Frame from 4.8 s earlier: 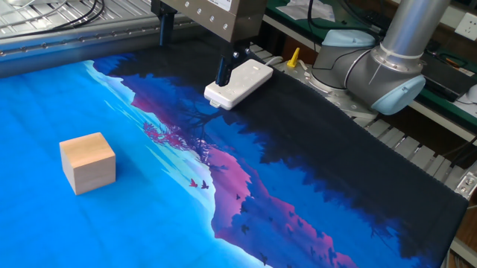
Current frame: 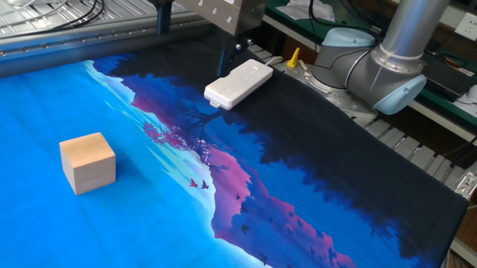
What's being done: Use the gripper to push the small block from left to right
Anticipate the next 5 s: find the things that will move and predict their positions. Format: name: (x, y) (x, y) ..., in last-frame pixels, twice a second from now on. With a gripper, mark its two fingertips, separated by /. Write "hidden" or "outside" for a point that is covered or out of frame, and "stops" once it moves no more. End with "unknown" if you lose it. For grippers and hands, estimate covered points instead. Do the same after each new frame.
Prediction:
gripper: (196, 55)/(192, 53) (206, 62)/(203, 60) (200, 59)/(197, 56) (216, 73)/(161, 40) (187, 61)/(164, 47) (171, 58)/(148, 43) (153, 55)/(132, 38) (126, 46)/(123, 44) (112, 51)/(108, 48) (105, 59)/(102, 57) (102, 75)/(99, 73)

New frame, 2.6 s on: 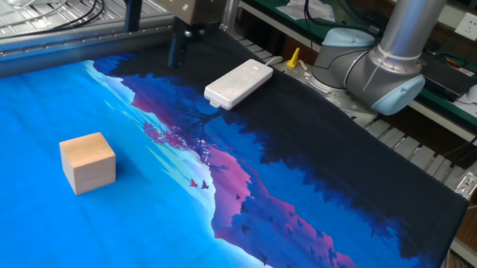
gripper: (166, 58)/(144, 42) (147, 53)/(126, 37) (121, 47)/(118, 45) (110, 52)/(107, 50) (105, 63)/(102, 61) (100, 79)/(97, 77) (110, 85)/(106, 83) (136, 82)/(133, 81) (133, 81)/(130, 79) (116, 88)/(113, 86) (100, 103)/(97, 102)

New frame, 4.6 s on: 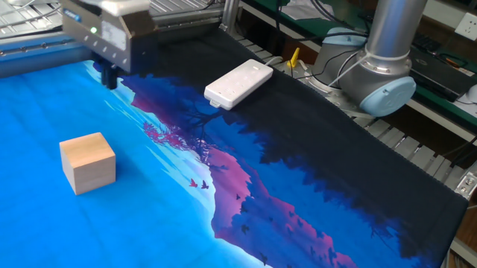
small wooden block: (88, 163) (88, 163) (88, 163) (88, 163) (88, 163) (89, 165) (91, 169) (96, 175) (102, 179) (110, 185) (115, 194)
gripper: (114, 89)/(111, 87) (99, 105)/(96, 103) (88, 117)/(85, 115) (81, 125)/(78, 123) (78, 137)/(75, 135) (77, 146)/(74, 144) (78, 152)/(75, 150) (84, 157)/(81, 154) (94, 159)/(91, 157) (103, 166)/(101, 163) (111, 171)/(108, 169)

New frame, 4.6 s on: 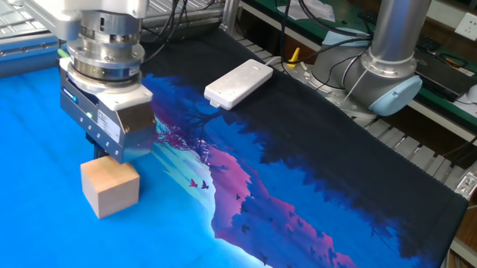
small wooden block: (110, 185) (117, 197) (123, 208) (129, 218) (133, 229) (133, 239) stops
gripper: (104, 166)/(102, 164) (112, 172)/(109, 170) (119, 183)/(117, 180) (126, 197)/(124, 194) (138, 207)/(136, 204) (145, 214)/(143, 211) (134, 214)/(132, 211) (123, 210)/(121, 207) (118, 205)/(116, 202) (120, 200)/(118, 197) (121, 172)/(118, 169)

